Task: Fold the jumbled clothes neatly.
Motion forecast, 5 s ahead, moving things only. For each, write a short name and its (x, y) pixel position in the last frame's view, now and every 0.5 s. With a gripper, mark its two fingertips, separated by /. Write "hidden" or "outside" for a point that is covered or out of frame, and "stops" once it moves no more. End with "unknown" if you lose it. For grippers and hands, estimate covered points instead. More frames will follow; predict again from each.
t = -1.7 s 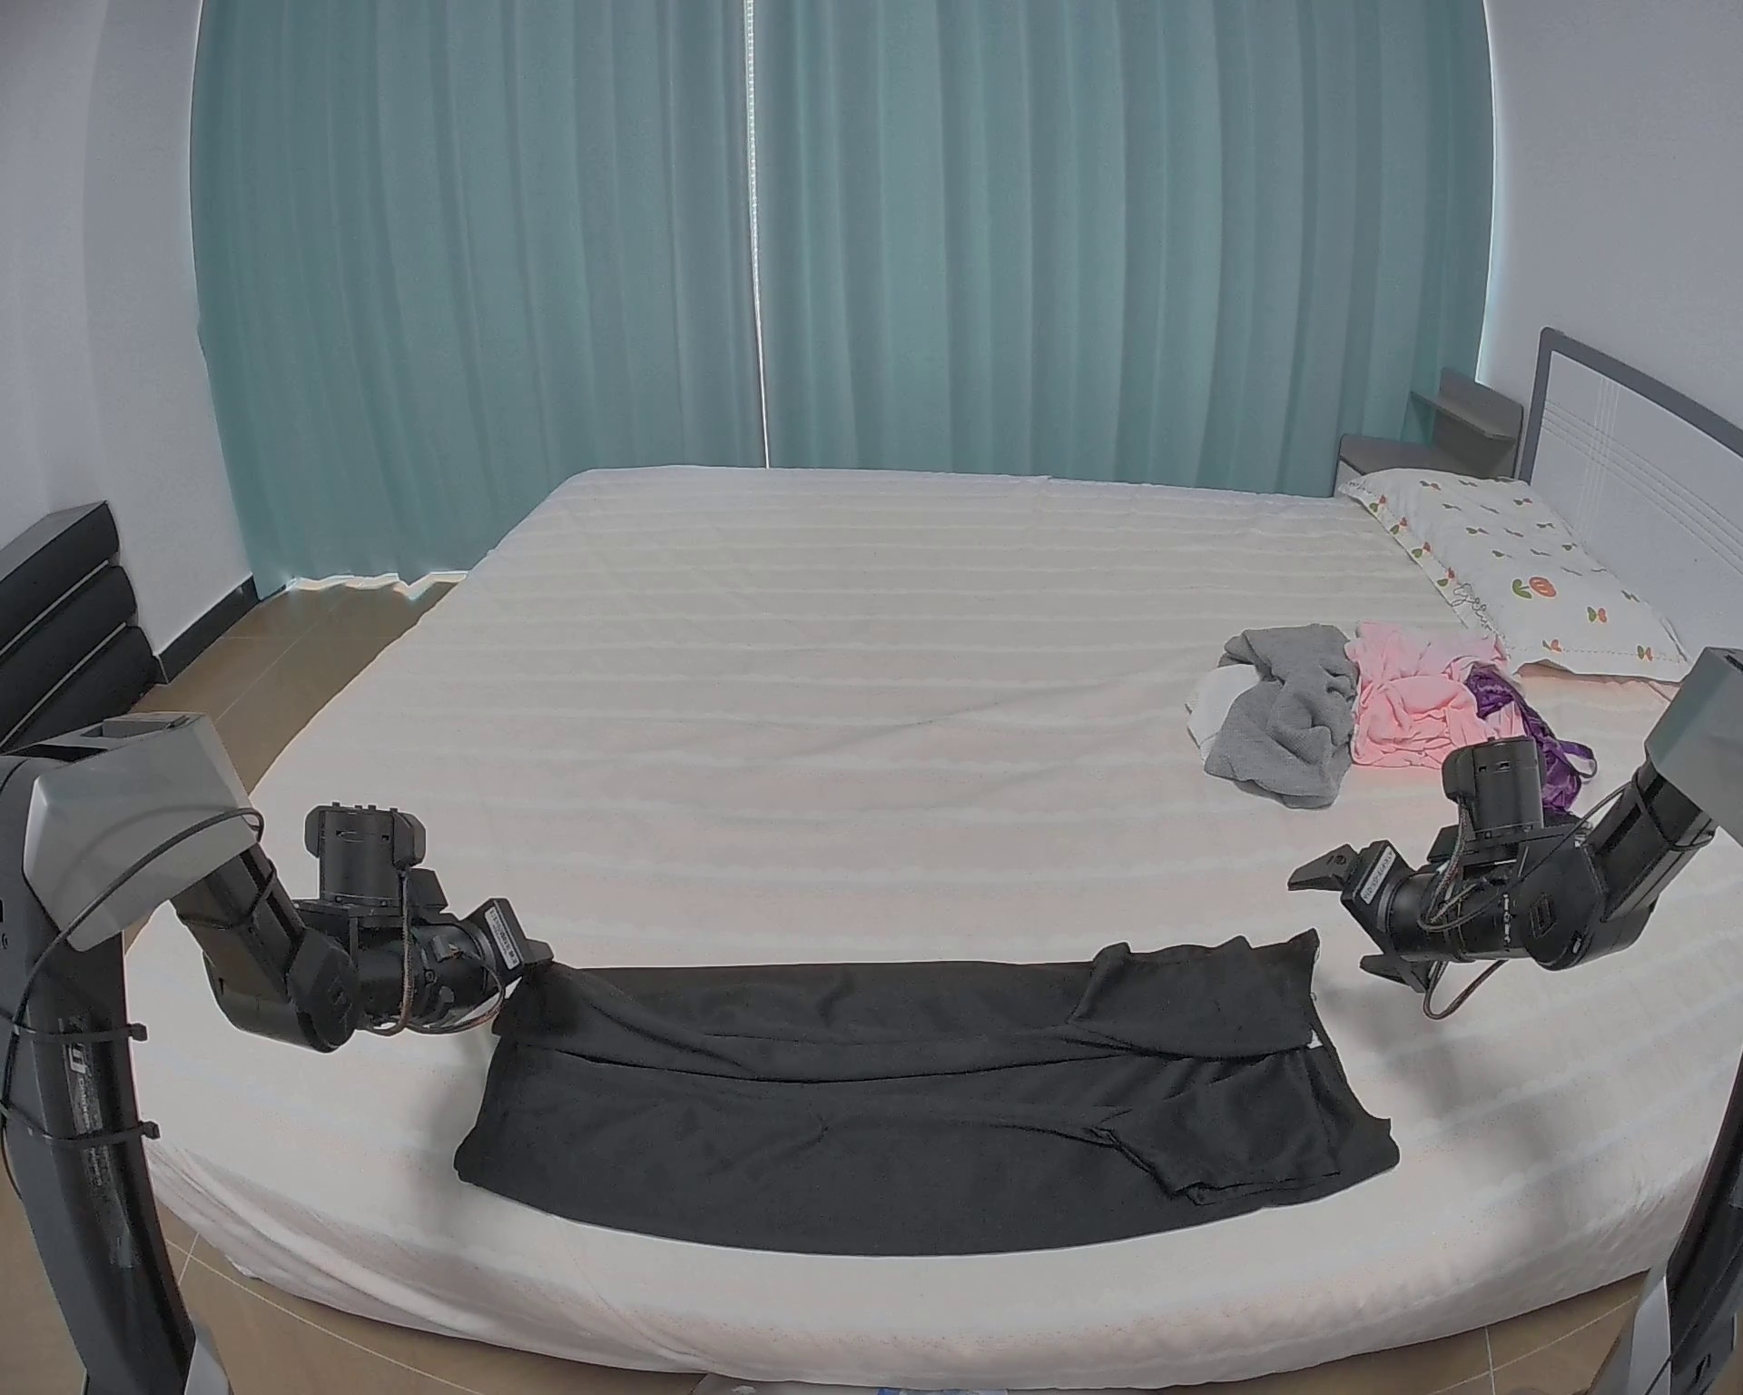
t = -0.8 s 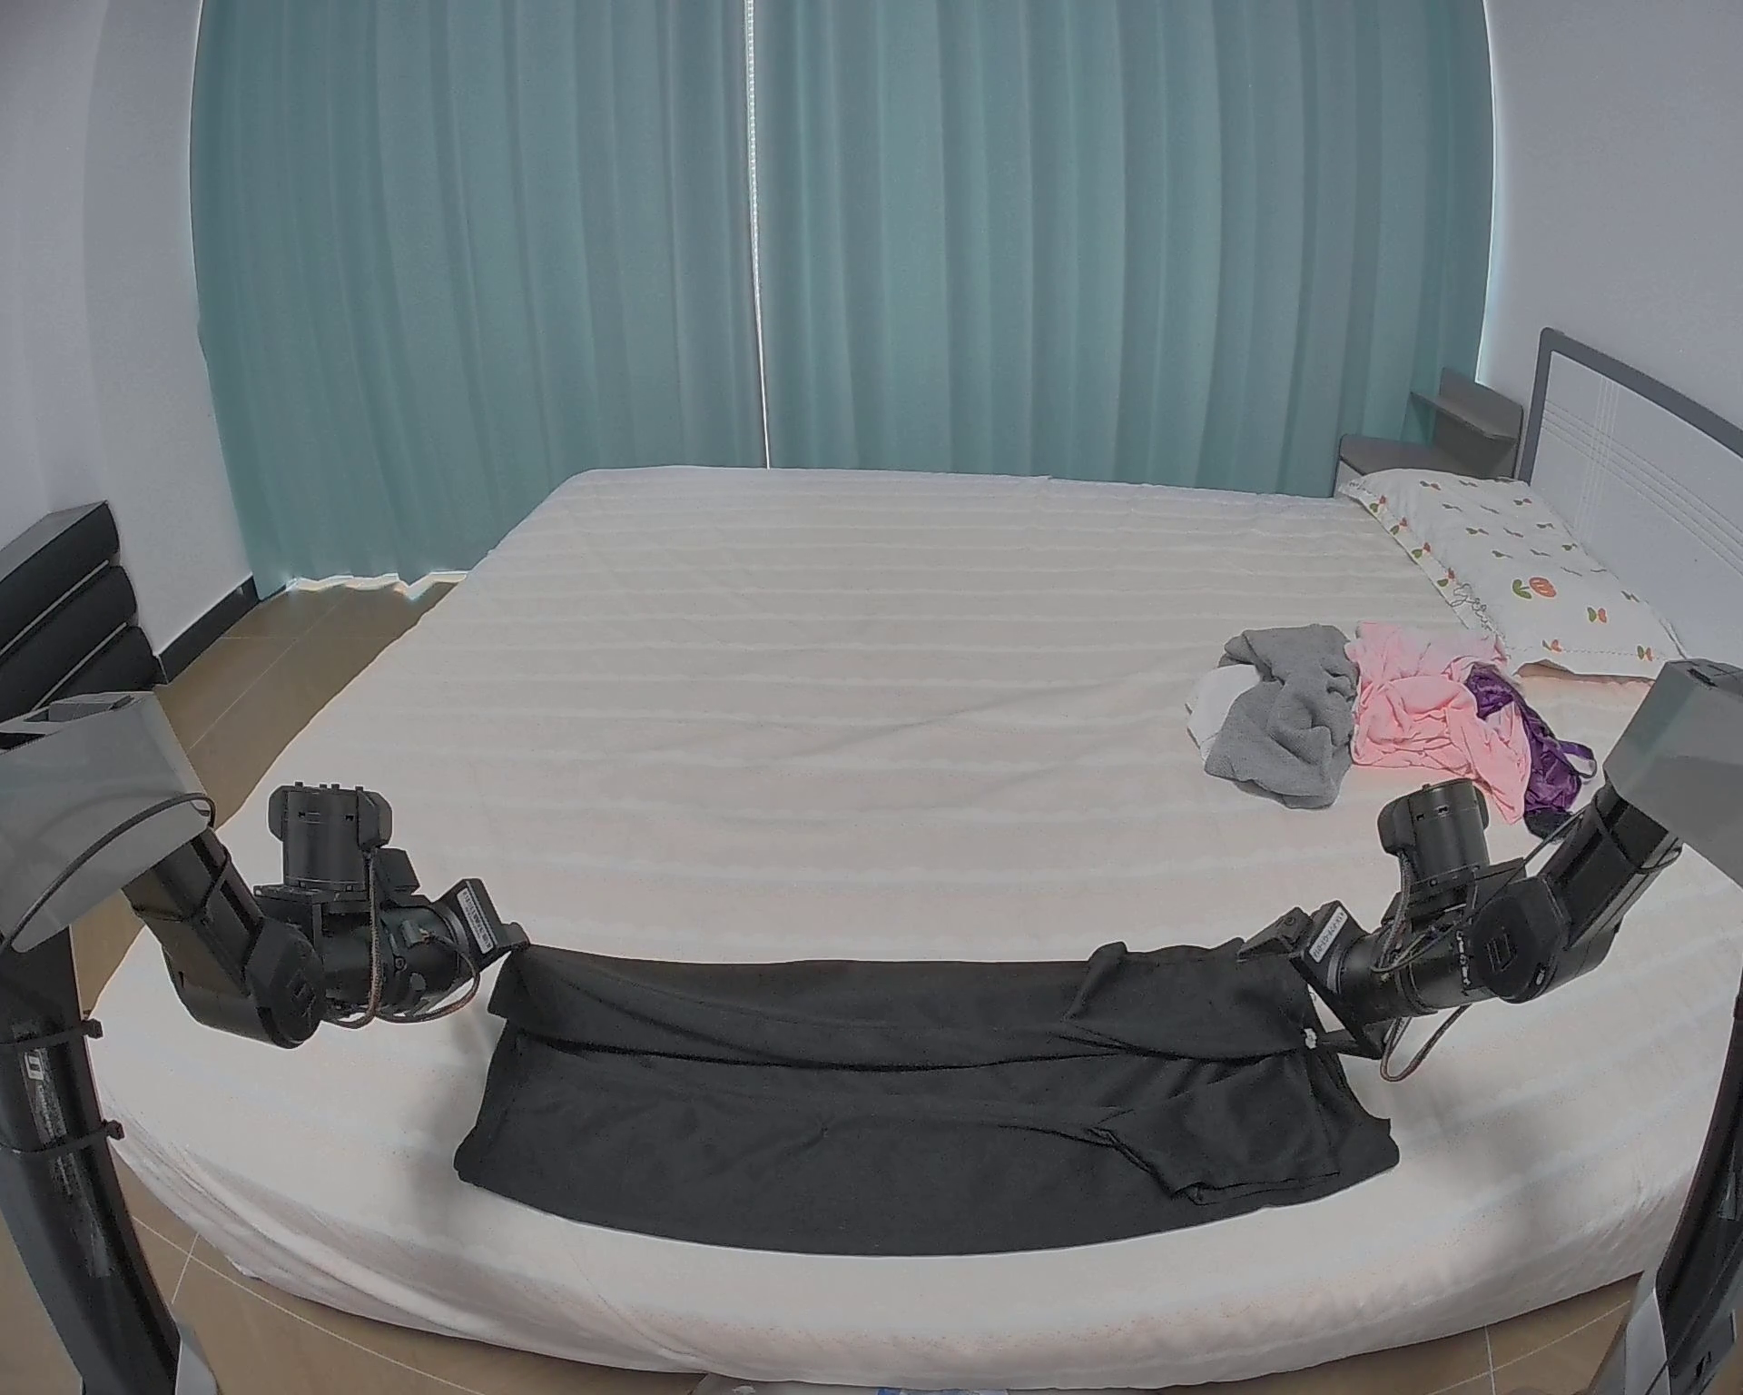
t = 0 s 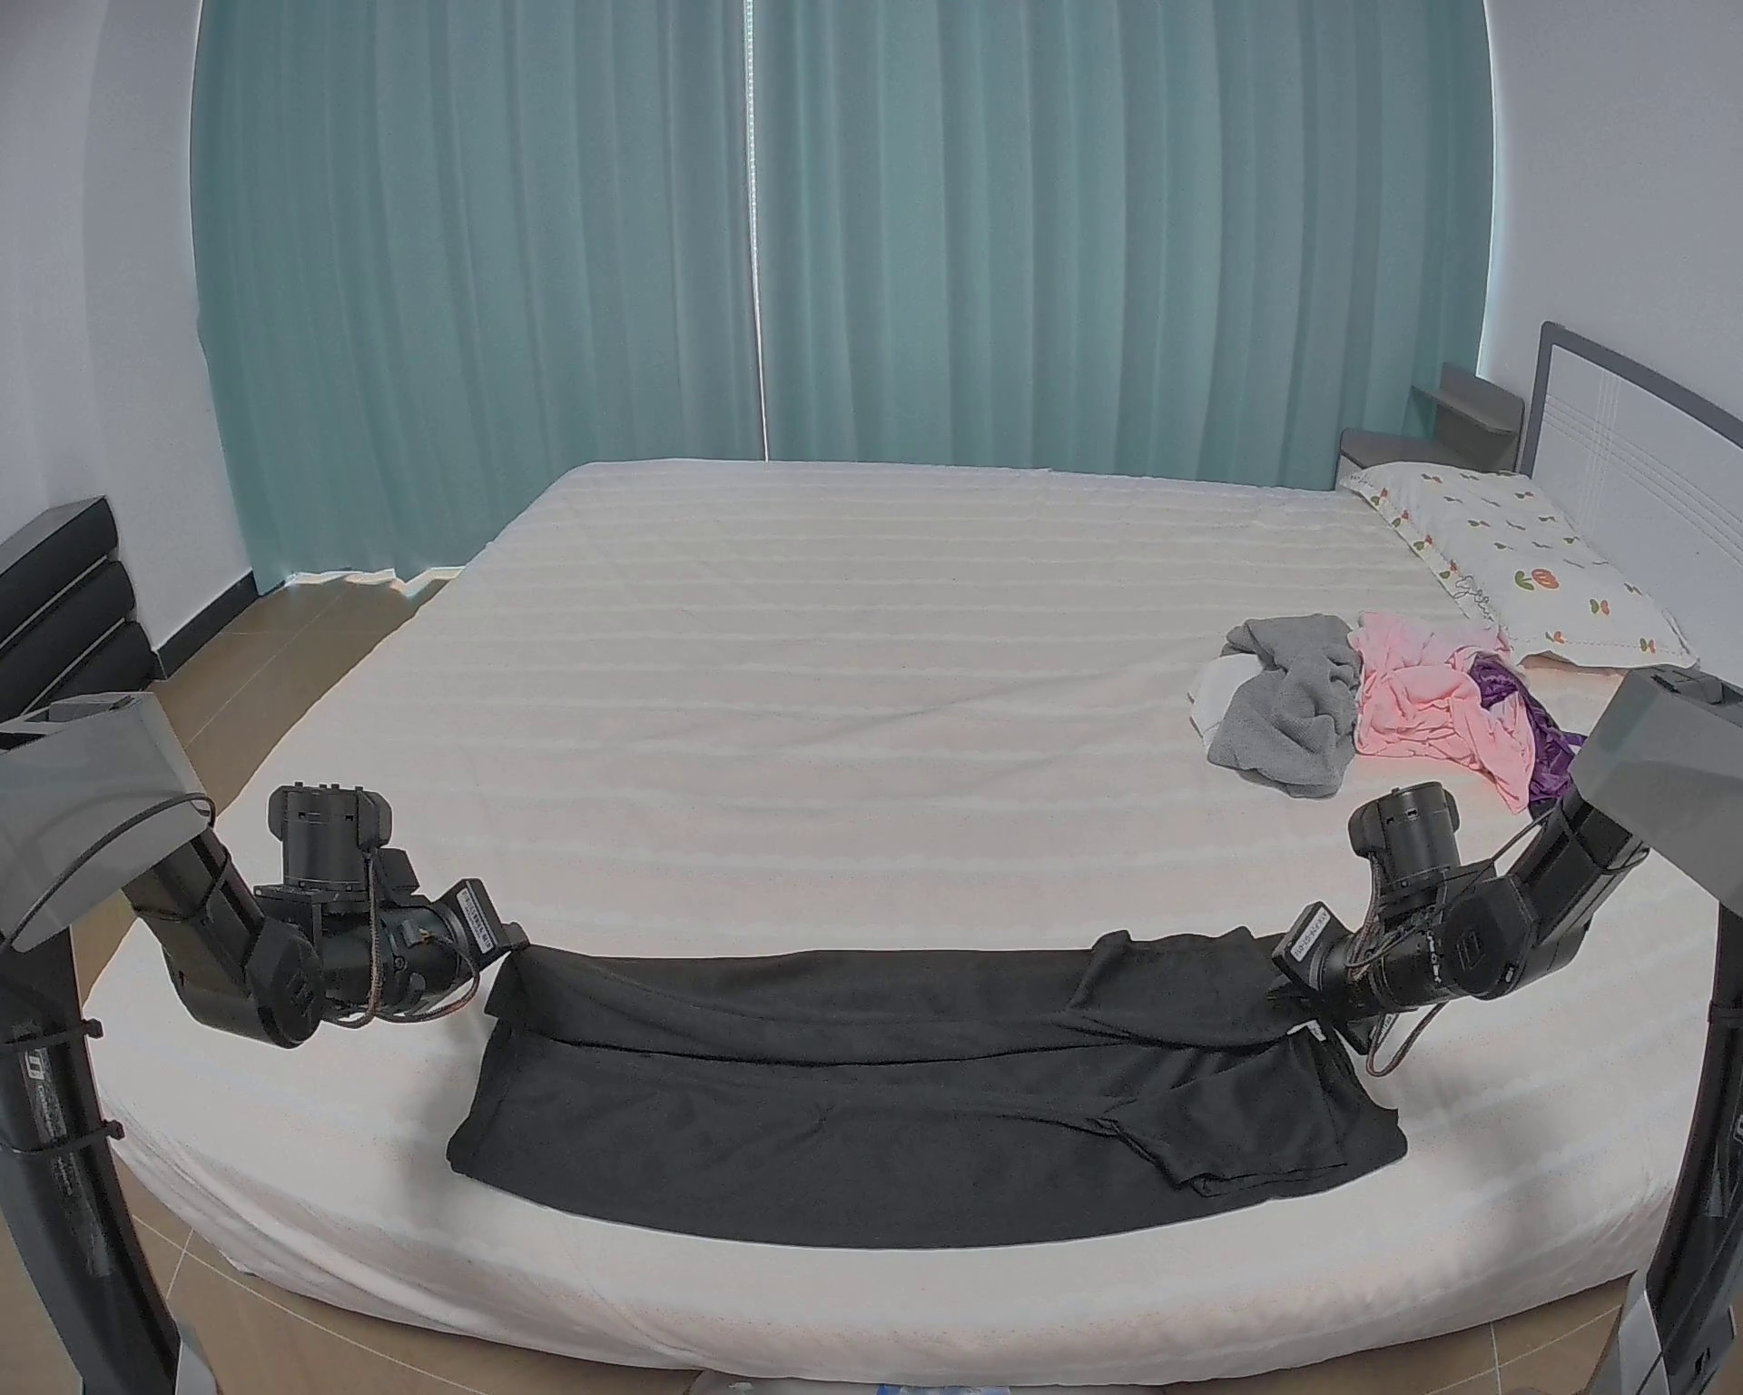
black garment: (926, 1093) (921, 1076) (917, 1055) (915, 1030) (923, 1063) (931, 1095) stops
robot's left gripper: (514, 938)/(519, 934) (509, 920)/(514, 916) (508, 833)/(513, 829) (507, 798)/(512, 794) (492, 858)/(497, 855) (486, 972)/(491, 970) (490, 1025)/(496, 1023) (450, 1029)/(533, 986) (479, 1025)/(563, 983) (493, 1052)/(582, 1022) (526, 1044)/(541, 1039)
robot's right gripper: (1277, 992)/(1286, 1002) (1295, 953)/(1300, 958) (1302, 853)/(1306, 859) (1300, 814)/(1304, 821) (1312, 880)/(1317, 886) (1313, 985)/(1318, 991) (1304, 1029)/(1309, 1034) (1280, 971)/(1355, 1046) (1280, 978)/(1347, 1058) (1277, 999)/(1345, 1077) (1280, 1008)/(1347, 1086)

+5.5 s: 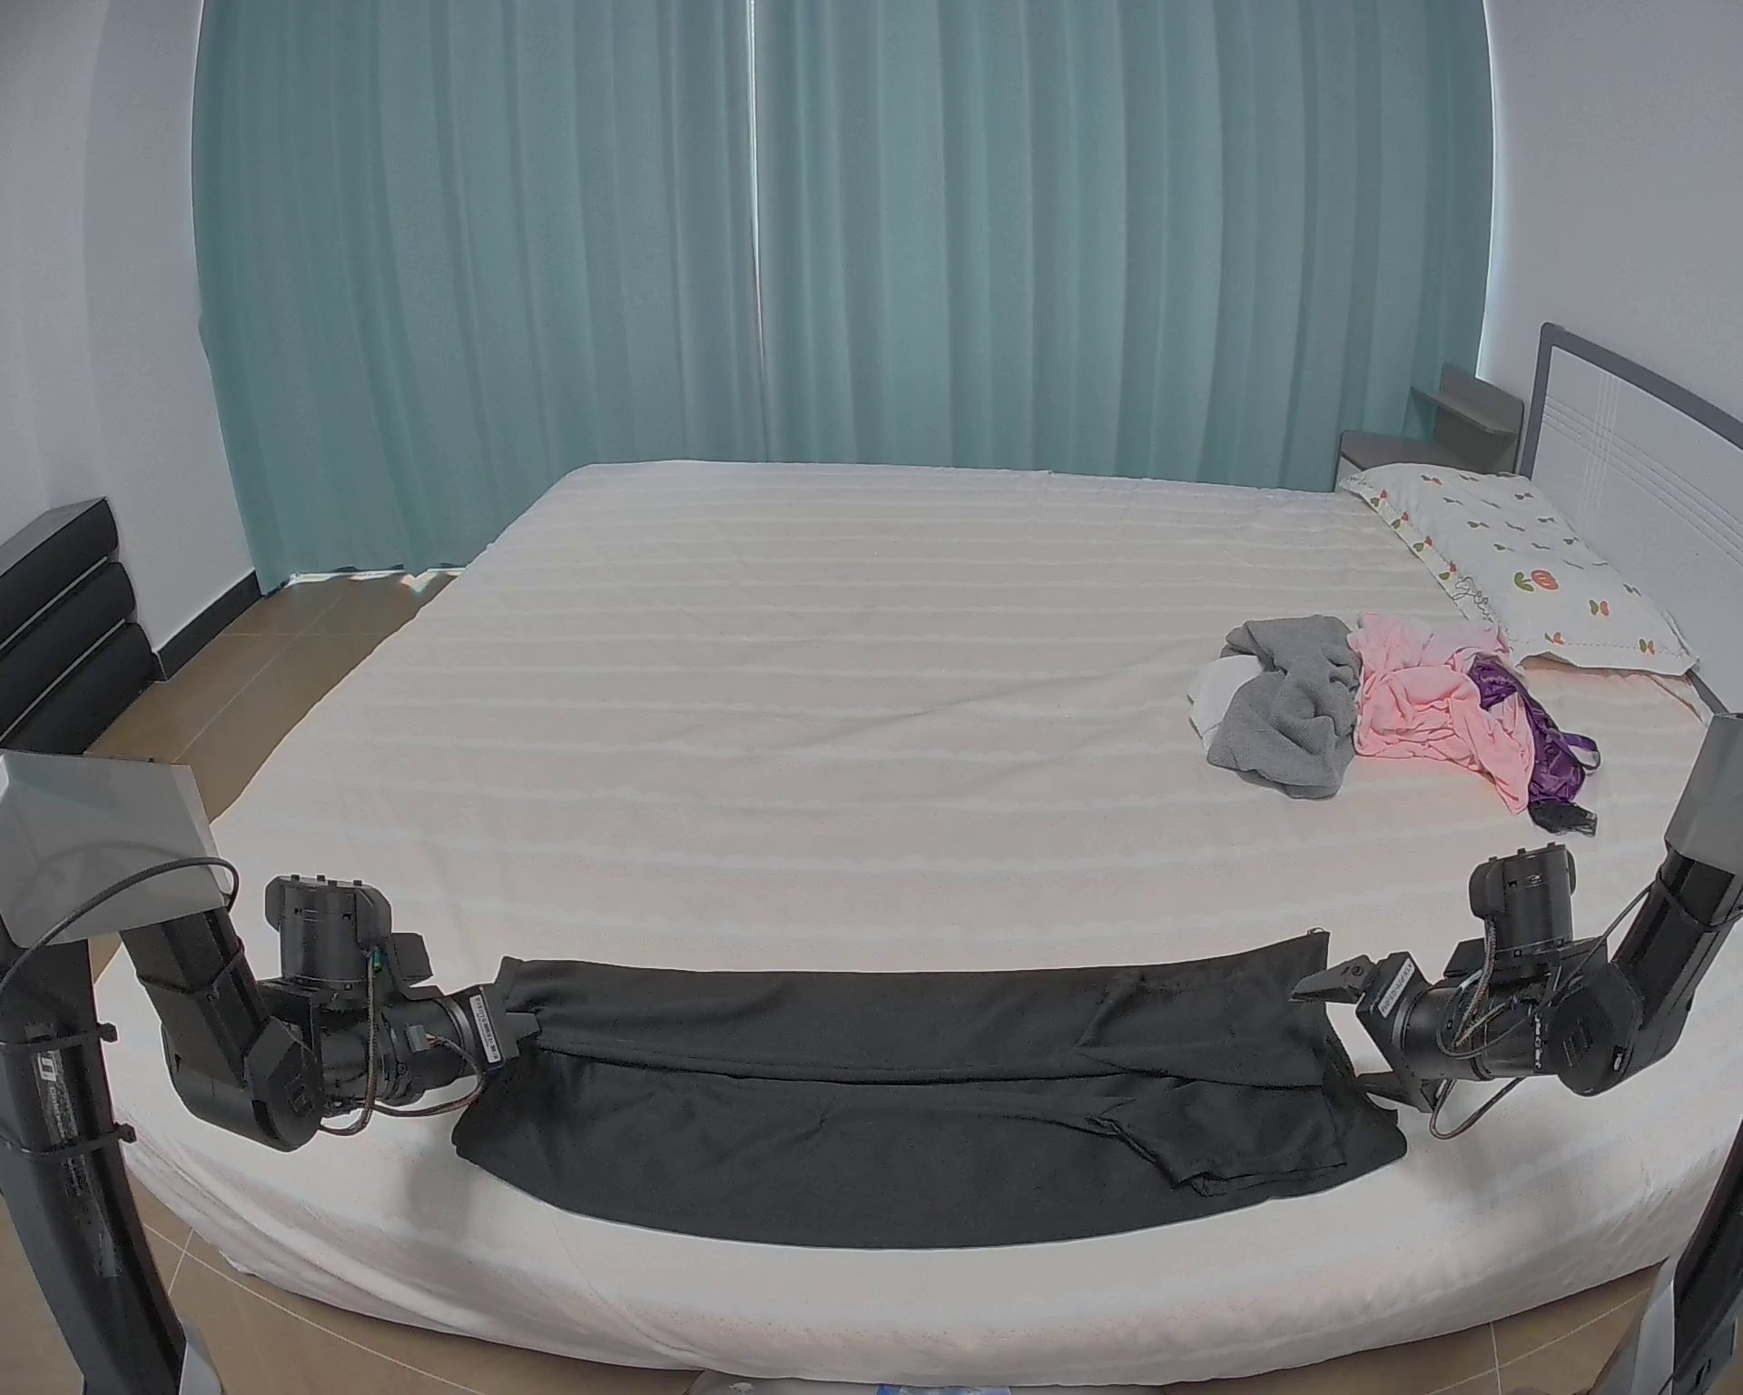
black garment: (931, 1098) (931, 1069) (931, 1042) (905, 1043) (853, 1046) (788, 1049) (708, 1049) (683, 1061) (681, 1063) (734, 1064) (794, 1065)
robot's left gripper: (524, 1023)/(531, 1020) (526, 1025)/(533, 1022) (544, 980)/(550, 977) (569, 954)/(577, 951) (620, 938)/(628, 935) (692, 947)/(700, 945) (767, 929)/(777, 927) (772, 960)/(859, 944) (673, 984)/(794, 932) (589, 1042)/(686, 960) (591, 1060)/(675, 967)
robot's right gripper: (1300, 996)/(1361, 1080) (1303, 993)/(1363, 1080) (1306, 980)/(1363, 1070) (1305, 982)/(1362, 1072) (1304, 982)/(1361, 1072) (1302, 983)/(1359, 1073) (1301, 986)/(1358, 1075) (1293, 993)/(1353, 1082) (1292, 996)/(1352, 1084) (1287, 1002)/(1346, 1090) (1262, 1001)/(1326, 1086)

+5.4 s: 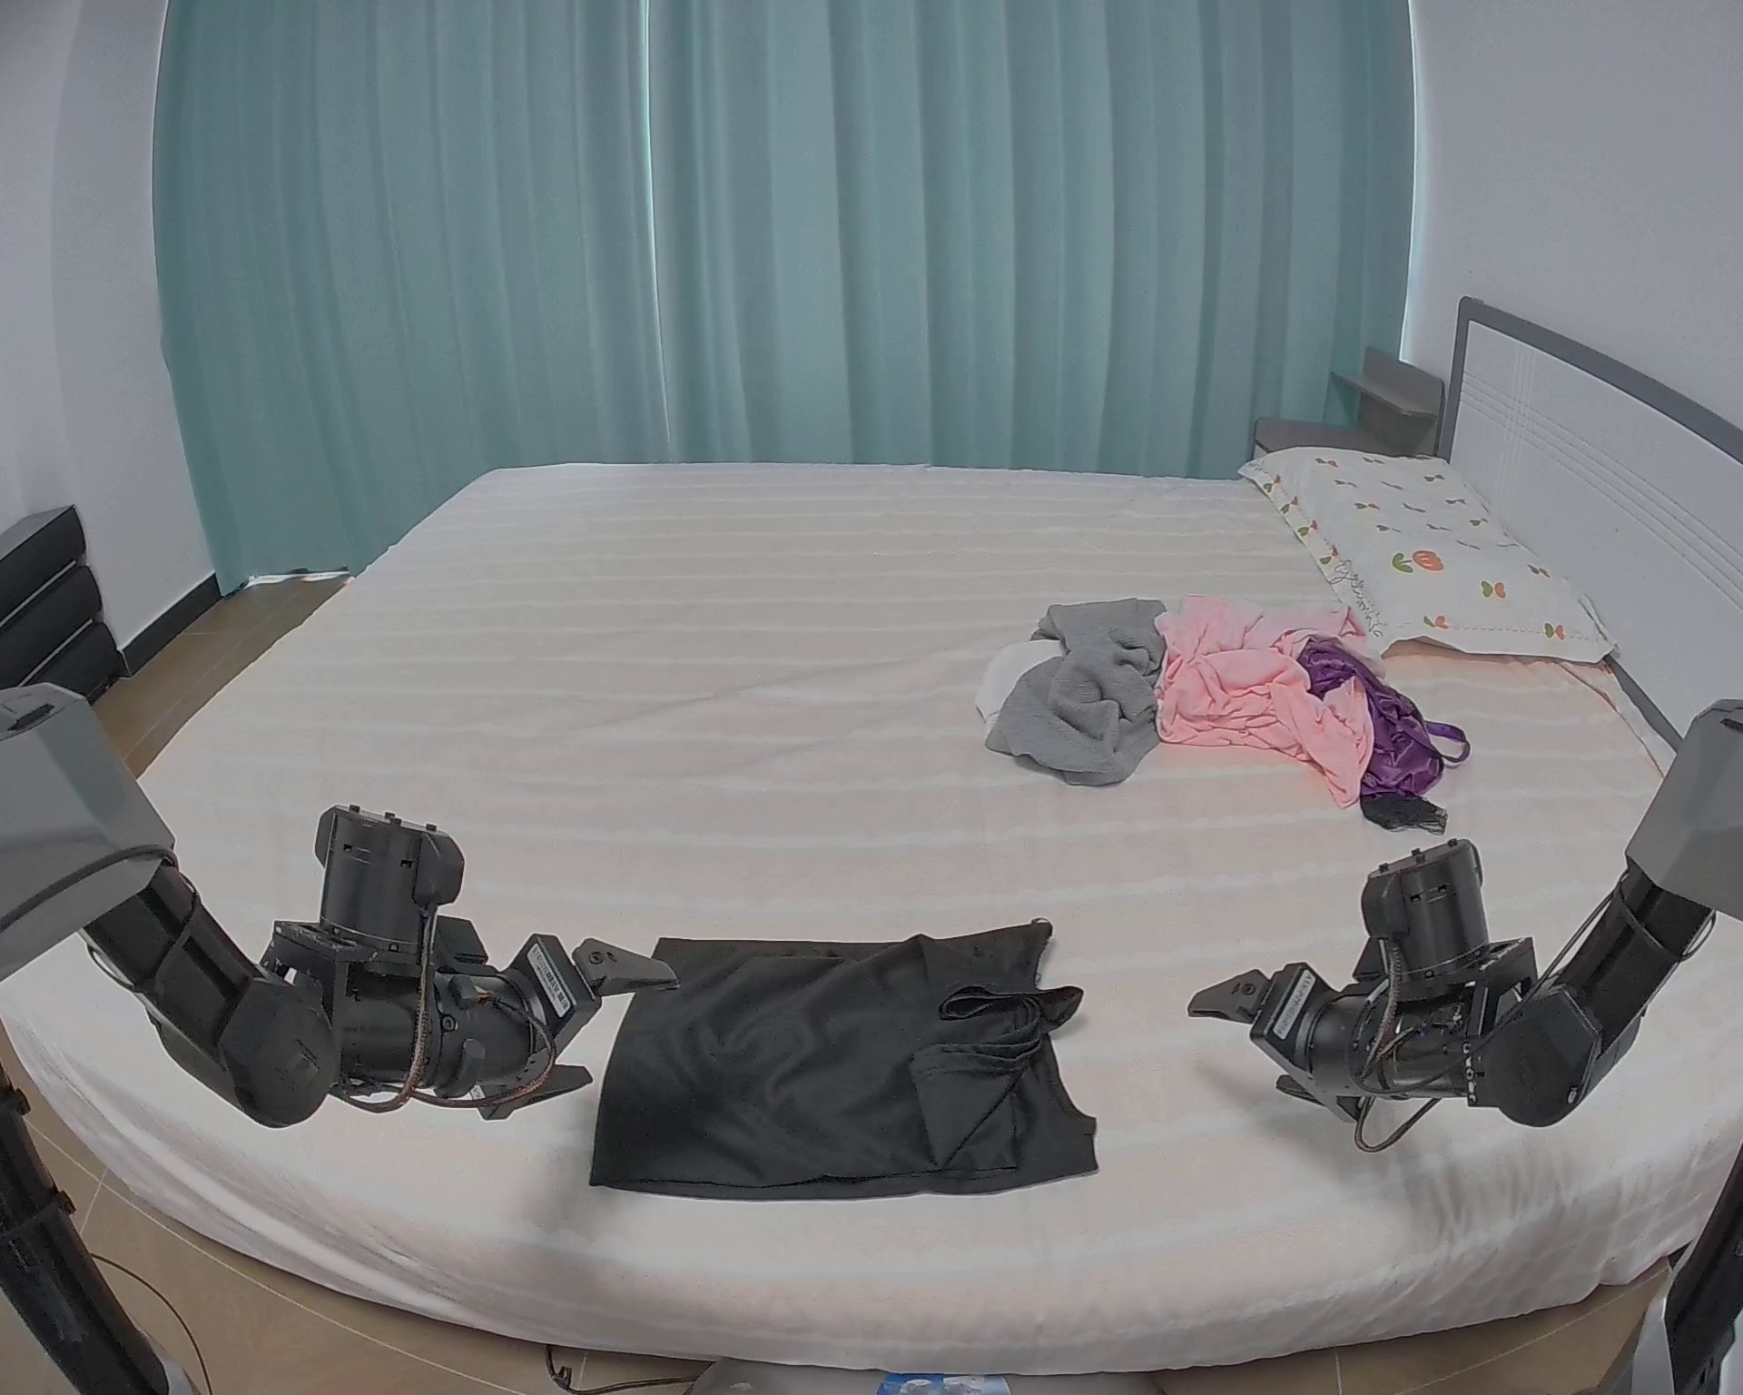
black garment: (839, 1065) (961, 1065) (1014, 1077) stops
robot's left gripper: (587, 1069)/(669, 977) (593, 1075)/(674, 985) (597, 1093)/(678, 1006) stops
robot's right gripper: (1199, 1007)/(1285, 1080) (1121, 1028)/(1238, 1070) (1138, 1053)/(1260, 1078) (1190, 1073)/(1311, 1092) (1295, 1048)/(1406, 1082) (1200, 1015)/(1312, 1063) (1123, 1066)/(1245, 1099) (1188, 1073)/(1306, 1103) (1267, 1102)/(1381, 1131) (1235, 1048)/(1344, 1088) (1176, 1041)/(1285, 1079)

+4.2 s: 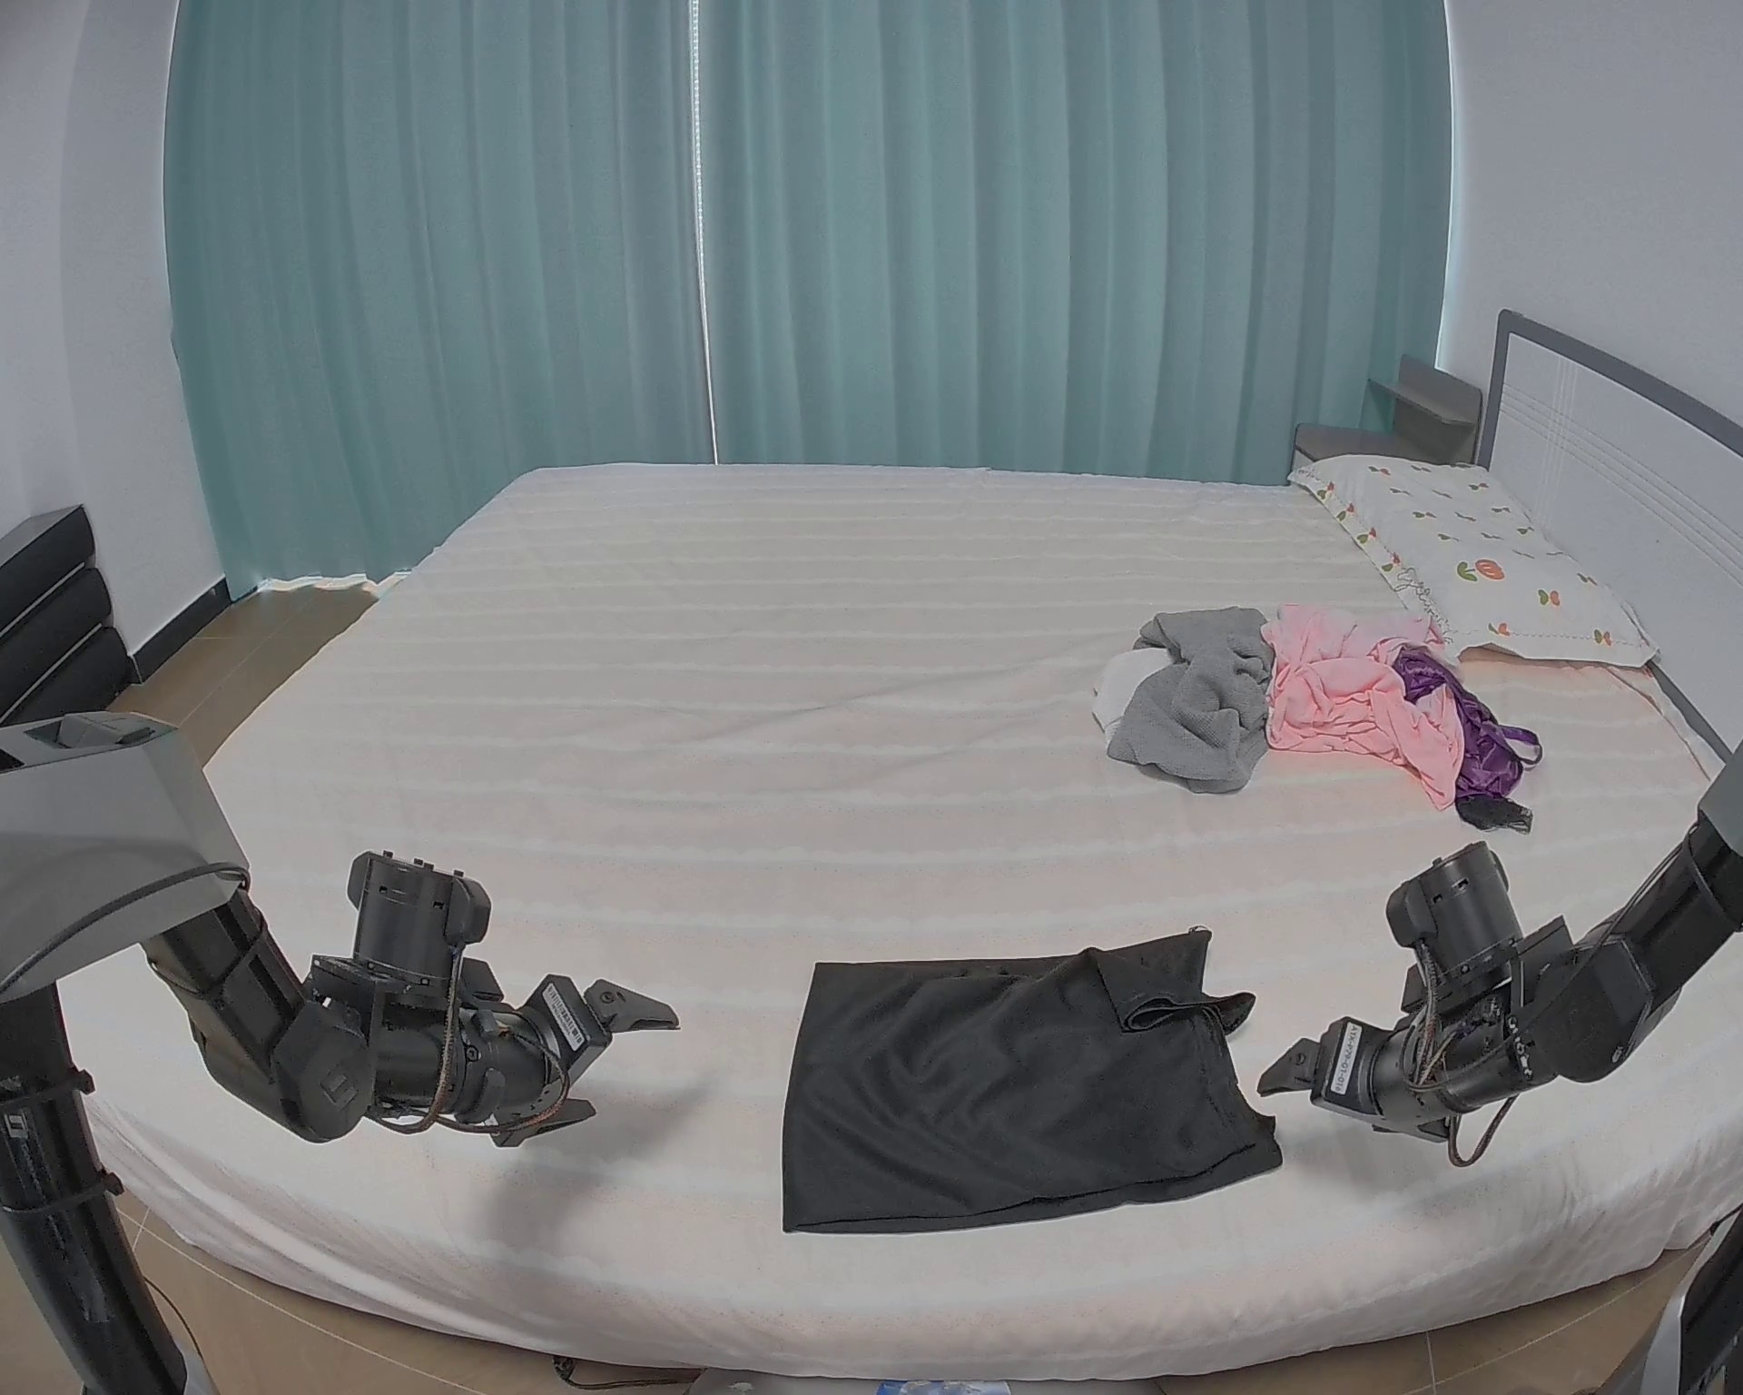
robot's left gripper: (591, 1103)/(671, 1017) (593, 1101)/(672, 1014) (594, 1103)/(675, 1018) (594, 1103)/(675, 1018) (594, 1103)/(675, 1018) (593, 1102)/(674, 1017) (593, 1103)/(674, 1018) (594, 1102)/(675, 1017) (621, 1033)/(701, 947) (705, 1012)/(794, 935) (761, 988)/(853, 915)
robot's right gripper: (1269, 1088)/(1379, 1123) (1207, 1031)/(1315, 1073) (1180, 1078)/(1270, 1105) (1254, 1112)/(1260, 1114) (1201, 1028)/(1299, 1071) (1070, 997)/(1178, 1057) (1047, 967)/(1149, 1029) (1162, 892)/(1247, 964) (1148, 887)/(1229, 960) (1146, 896)/(1228, 969) (1150, 904)/(1231, 977)

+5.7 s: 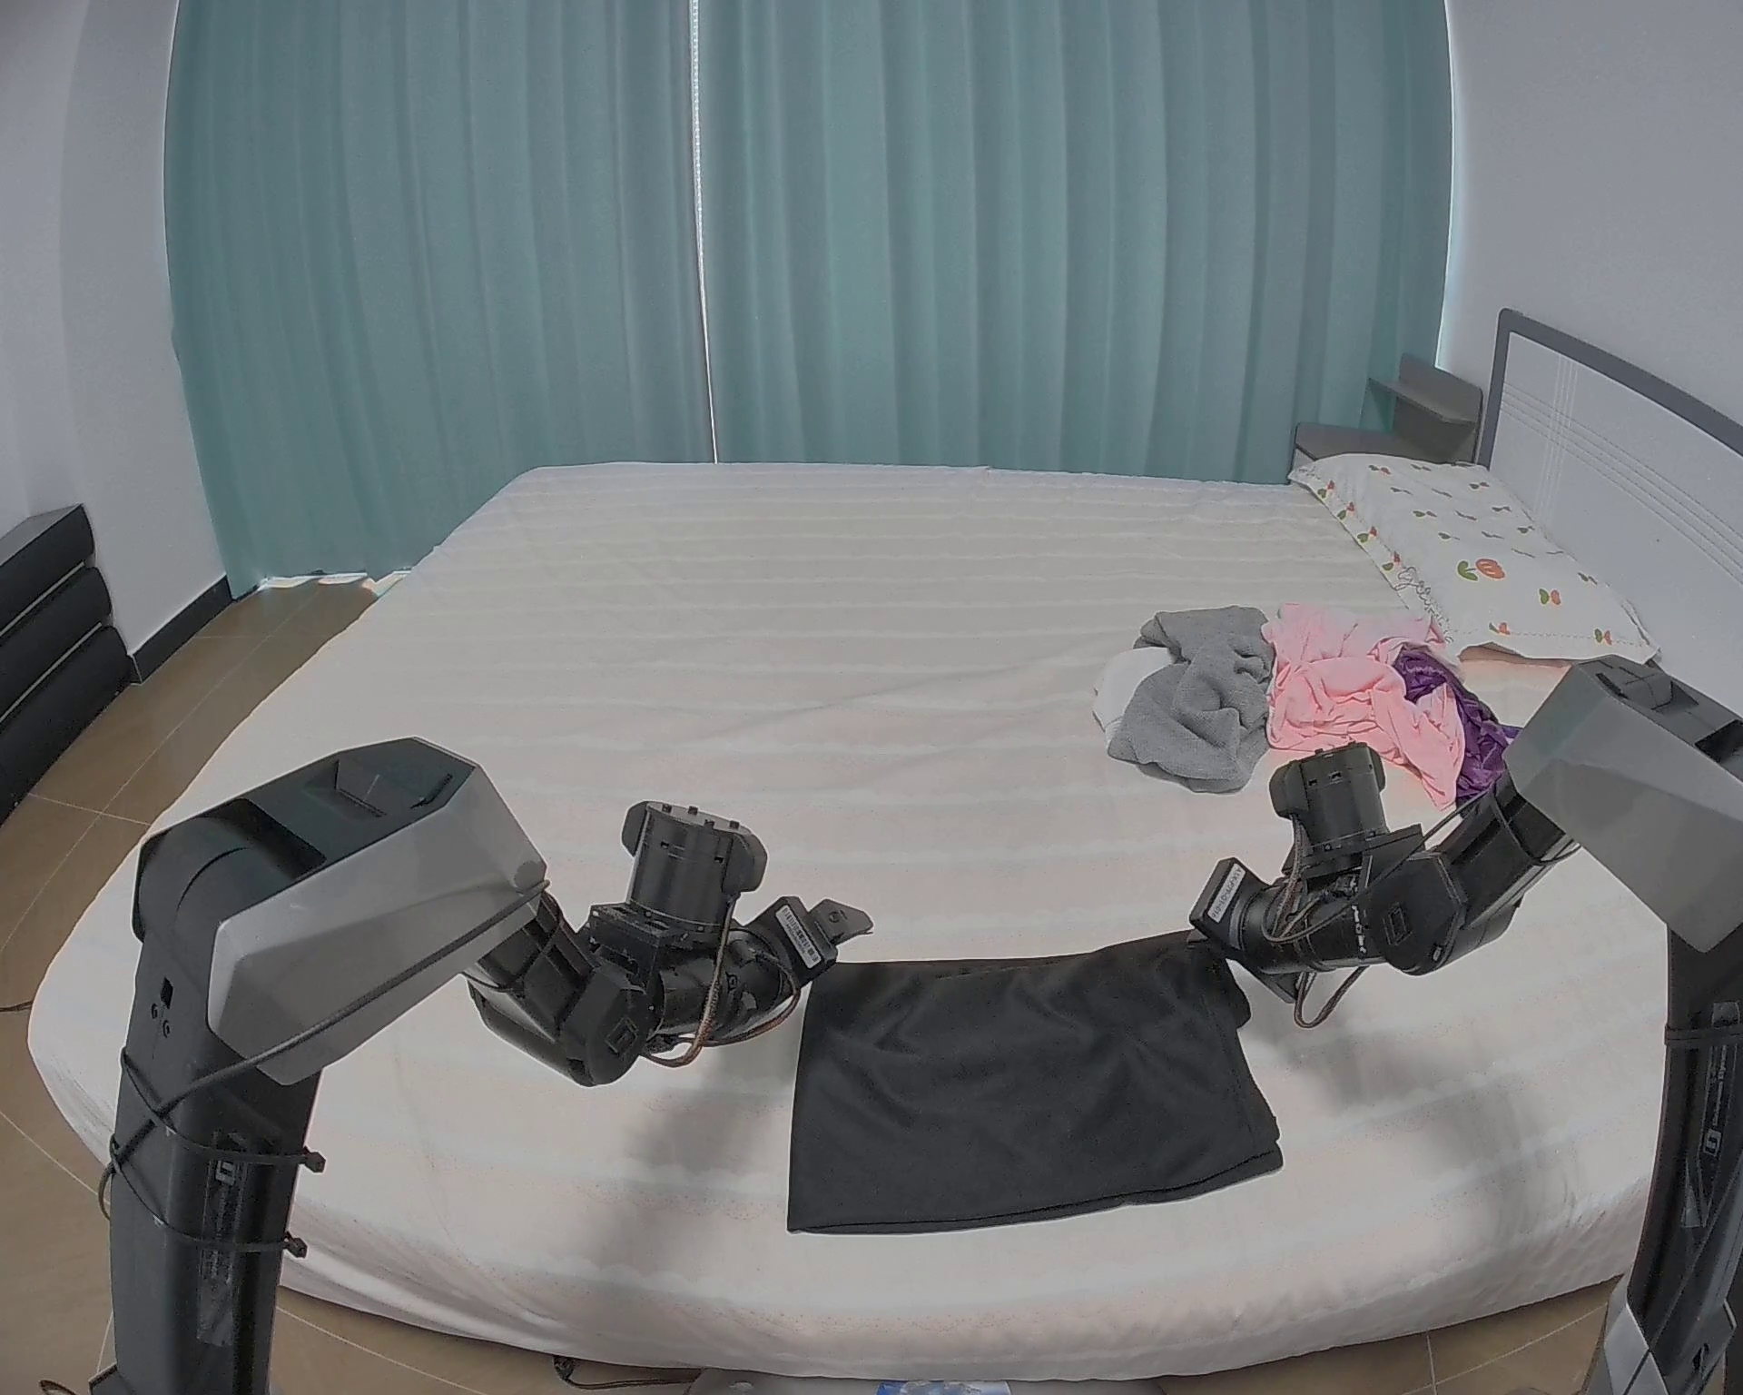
robot's left gripper: (770, 991)/(862, 921) (811, 990)/(891, 934) (809, 954)/(816, 950) (793, 968)/(798, 964) (764, 993)/(820, 953) (697, 1019)/(785, 931) (673, 1057)/(749, 955) (657, 1076)/(734, 974) (656, 1087)/(735, 987) stops
robot's right gripper: (1198, 941)/(1202, 945) (1224, 937)/(1228, 940) (1224, 937)/(1228, 941) (1208, 936)/(1212, 940) (1174, 913)/(1243, 975) (1212, 958)/(1291, 1026) (1212, 1022)/(1300, 1074) (1208, 1039)/(1298, 1089) (1203, 1057)/(1295, 1105) (1197, 1068)/(1290, 1114) (1189, 1068)/(1281, 1113)

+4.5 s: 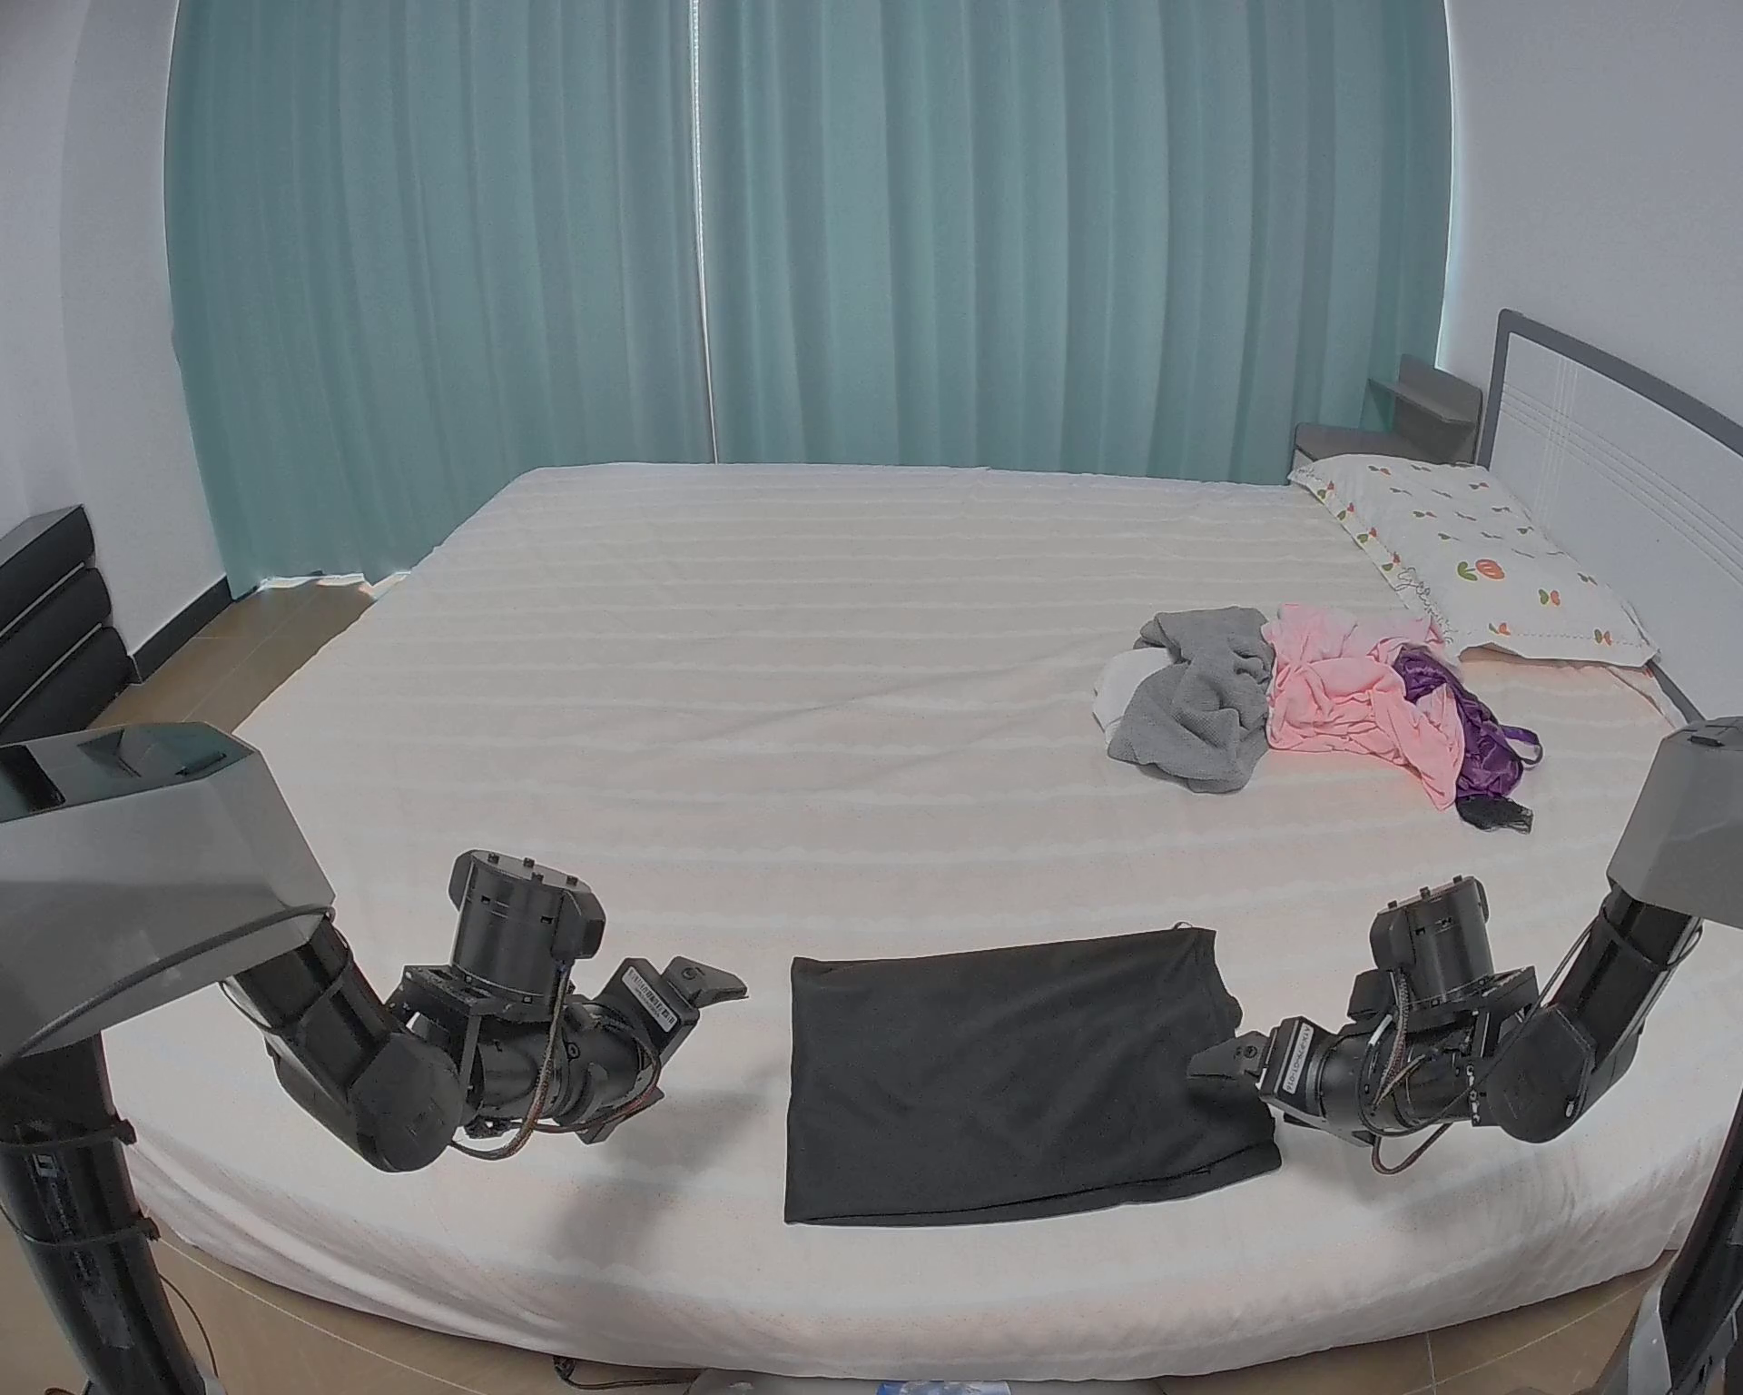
robot's right gripper: (1197, 1068)/(1290, 1114) (1189, 1068)/(1281, 1113) (1232, 1091)/(1243, 1097) (1247, 1099)/(1253, 1101) (1264, 1109)/(1270, 1112) (1209, 1014)/(1296, 1067) (1173, 905)/(1249, 972) (1201, 925)/(1210, 933) (1217, 913)/(1221, 917) (1230, 921)/(1233, 925) (1217, 890)/(1283, 965)

